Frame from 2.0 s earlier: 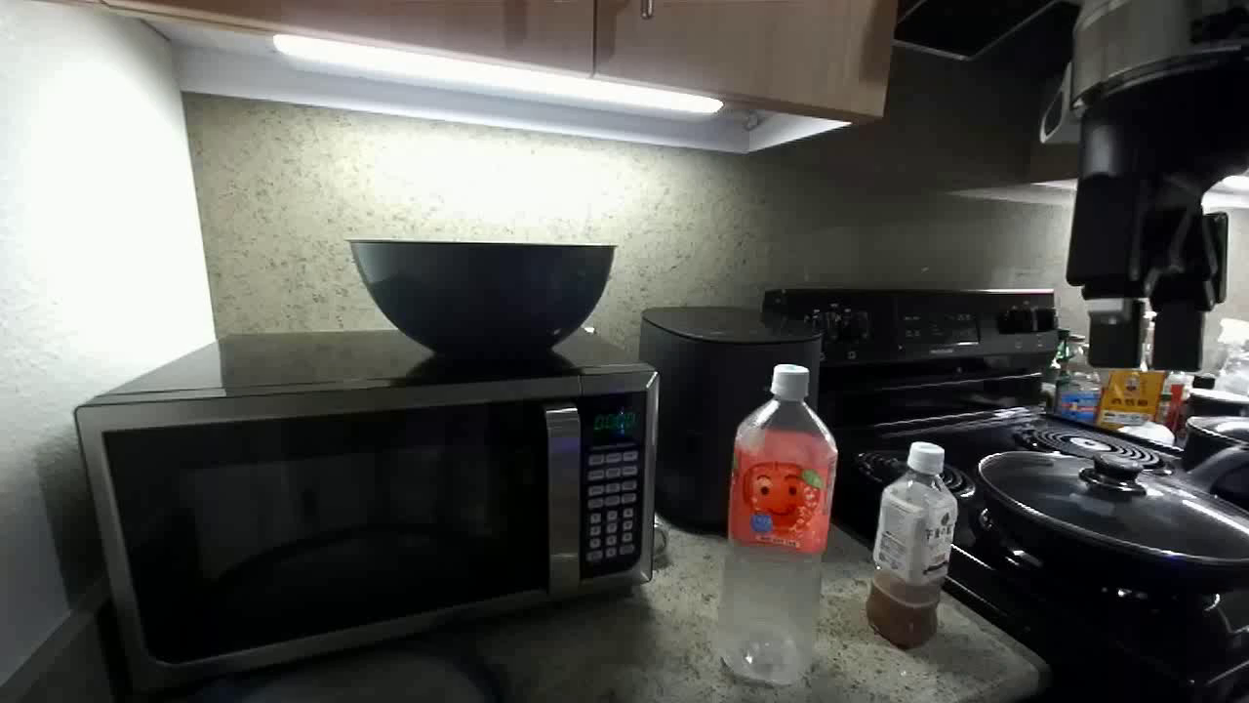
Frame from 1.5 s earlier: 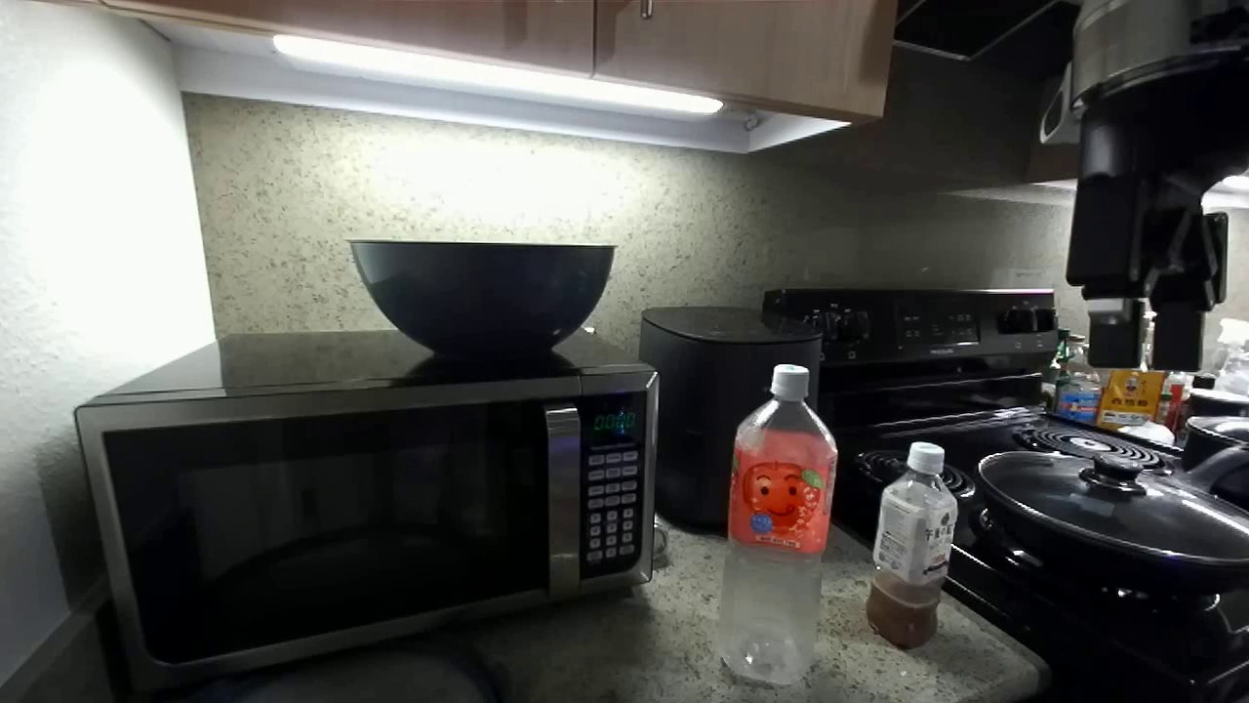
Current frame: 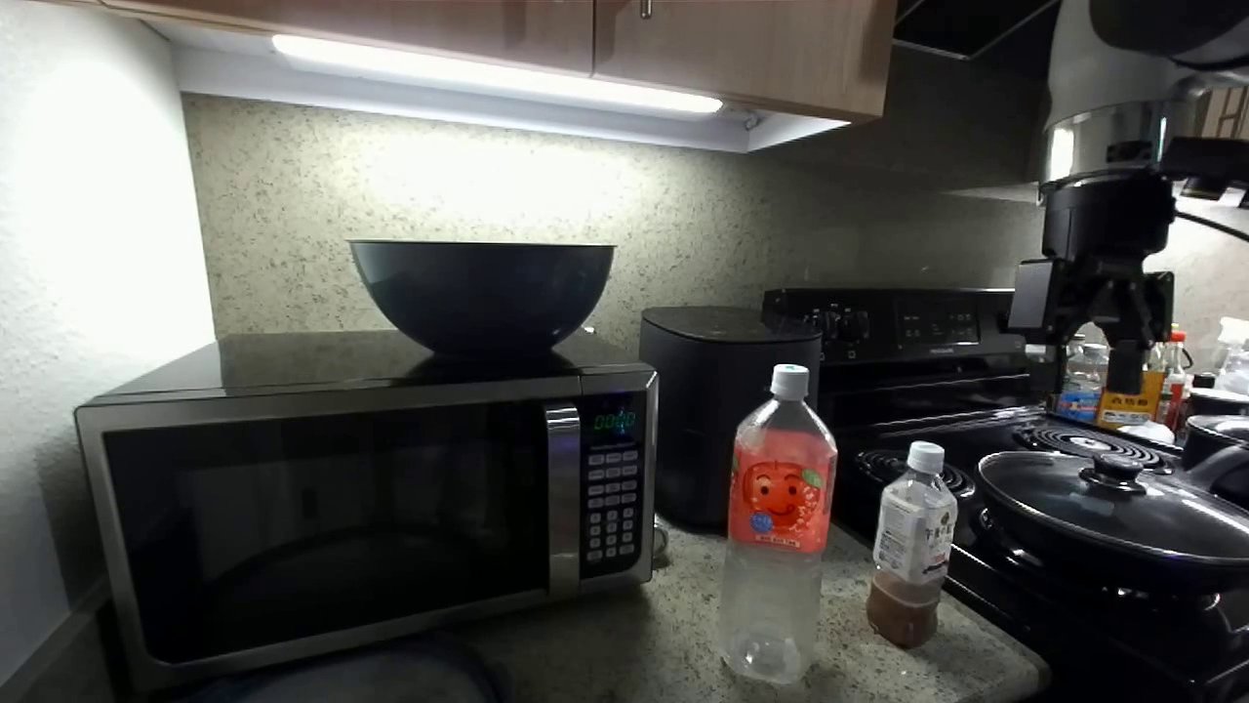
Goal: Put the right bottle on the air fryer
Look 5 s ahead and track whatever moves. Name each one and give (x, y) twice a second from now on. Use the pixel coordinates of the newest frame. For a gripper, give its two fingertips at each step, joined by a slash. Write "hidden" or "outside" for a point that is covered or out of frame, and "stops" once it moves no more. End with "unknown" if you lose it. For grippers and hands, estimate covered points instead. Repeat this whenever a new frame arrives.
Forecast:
gripper: (1124, 395)/(1050, 396) (1091, 437)/(1020, 437) (1046, 426)/(983, 425) (1010, 432)/(952, 432) (971, 431)/(908, 425) (967, 448)/(904, 443) (964, 459)/(898, 456) (978, 465)/(910, 462) (993, 468)/(923, 462) (992, 483)/(925, 479) (972, 474)/(911, 472)

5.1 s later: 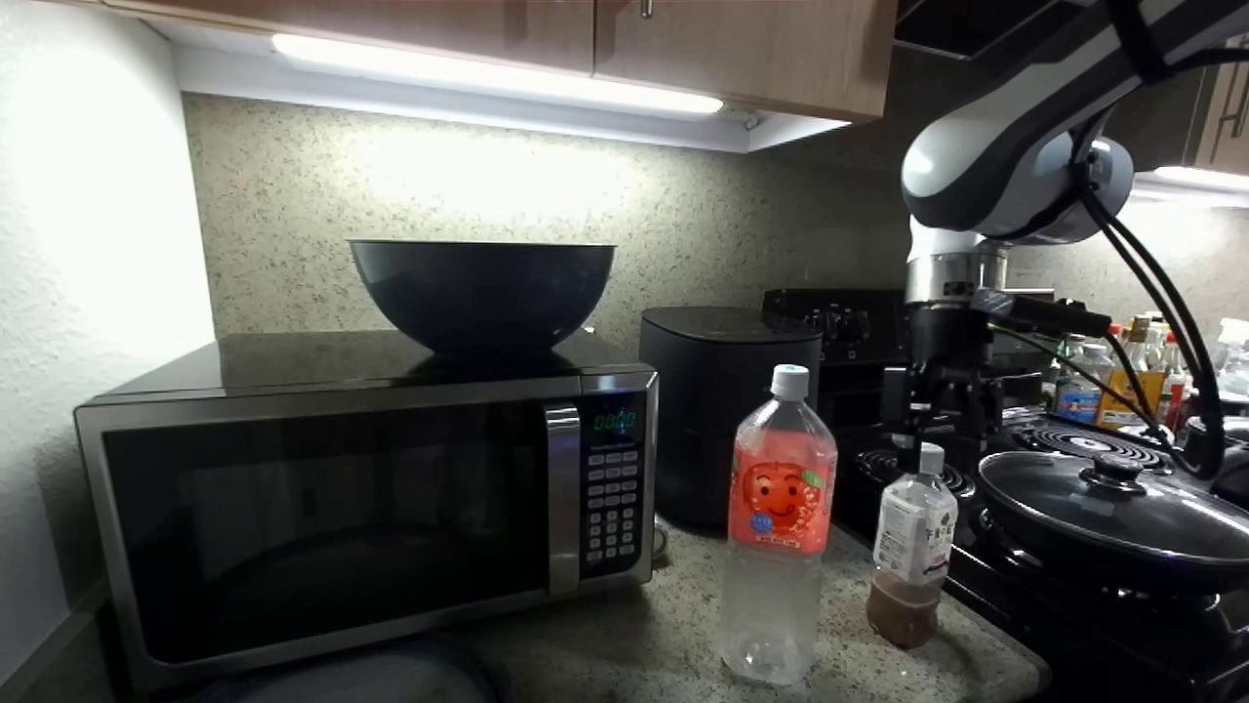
small bottle with brown liquid: (913, 547) (914, 546) (915, 543) (901, 506) (839, 387) (826, 318) (828, 292) (834, 277) (837, 255) (819, 202) (789, 209)
gripper: (968, 474)/(911, 473) (944, 477)/(916, 477) (943, 473)/(919, 472) (928, 438)/(905, 439) (873, 328)/(849, 328) (858, 252)/(835, 249) (844, 188)/(822, 185) (854, 173)/(832, 169) (852, 181)/(830, 178) (840, 102)/(818, 97) (805, 134)/(784, 129)

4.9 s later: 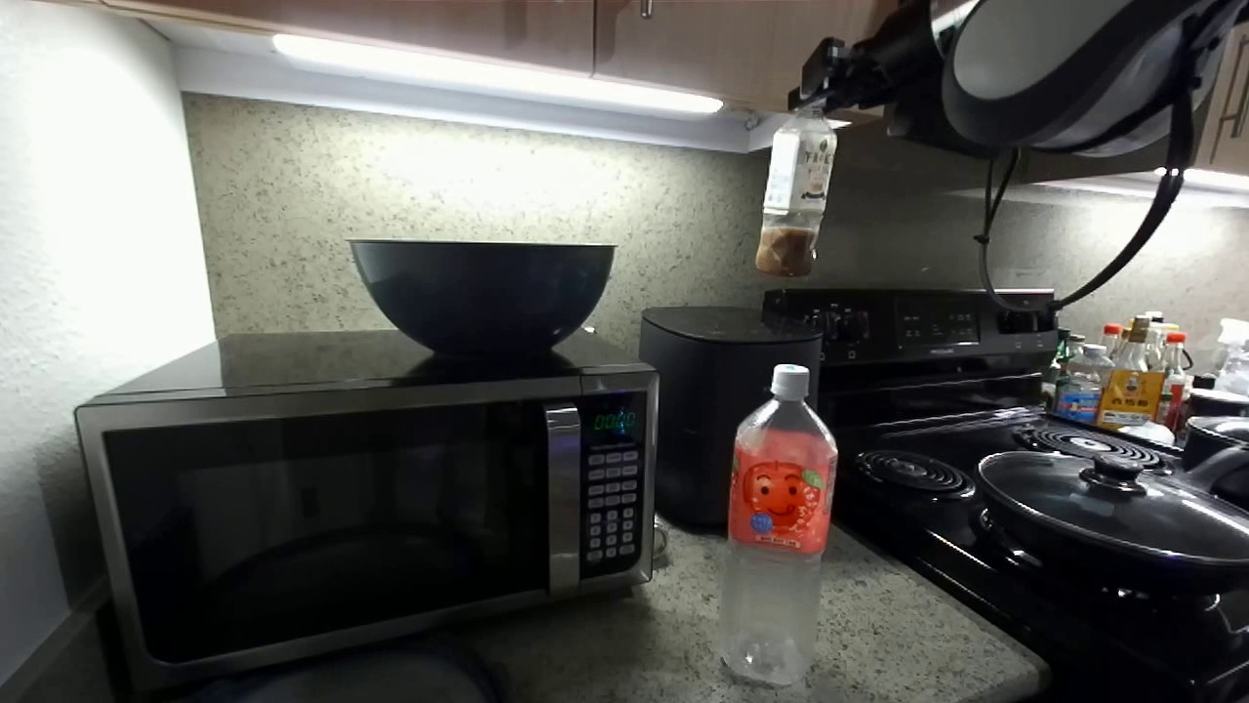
small bottle with brown liquid: (796, 191) (769, 259) (763, 262) (776, 262) (800, 262) (823, 262) (846, 263) (865, 265) (822, 251) (758, 253) (760, 257)
gripper: (814, 109)/(793, 103) (779, 193)/(760, 190) (764, 195)/(742, 191) (778, 198)/(733, 191) (814, 225)/(765, 220) (850, 238)/(800, 237) (854, 244)/(821, 243) (878, 247)/(844, 244) (833, 229)/(800, 227) (761, 231)/(728, 230) (761, 240)/(729, 240)

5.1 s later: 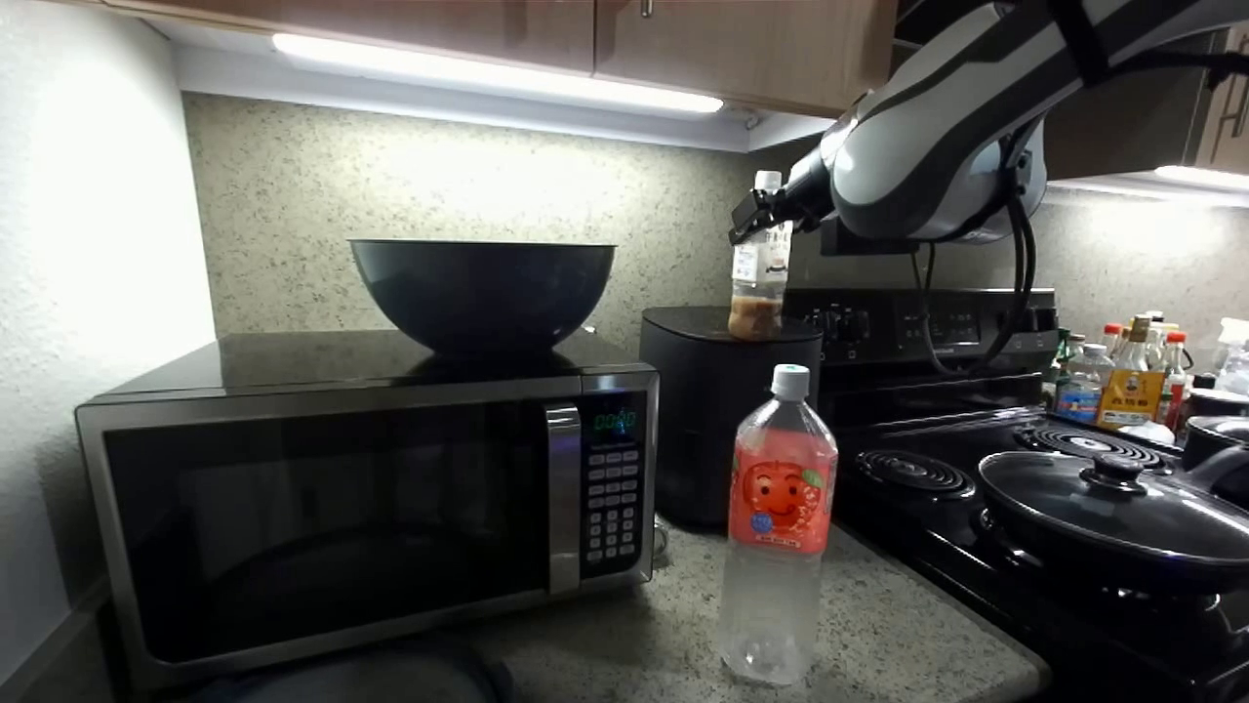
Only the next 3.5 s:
gripper: (764, 240)/(733, 240) (775, 238)/(744, 240) (772, 252)/(732, 255) (776, 255)/(730, 259) (799, 274)/(751, 278) (801, 281)/(753, 285) (835, 296)/(781, 298) (877, 257)/(816, 257)

